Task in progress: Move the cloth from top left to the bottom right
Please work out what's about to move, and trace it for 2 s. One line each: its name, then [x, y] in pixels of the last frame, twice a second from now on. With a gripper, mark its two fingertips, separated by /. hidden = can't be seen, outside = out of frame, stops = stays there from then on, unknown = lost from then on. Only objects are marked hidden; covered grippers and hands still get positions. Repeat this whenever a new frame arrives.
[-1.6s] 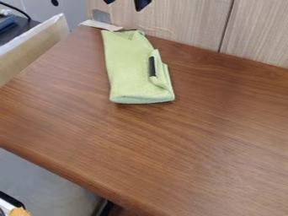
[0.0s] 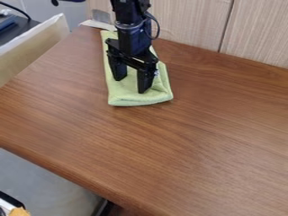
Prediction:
light green cloth: [134, 71] [141, 74] [166, 85] [190, 99] [200, 107]
black robot gripper: [119, 80]/[142, 93] [126, 83]/[150, 98] [151, 94]/[175, 112] [172, 98]/[197, 118] [180, 89]/[205, 111]

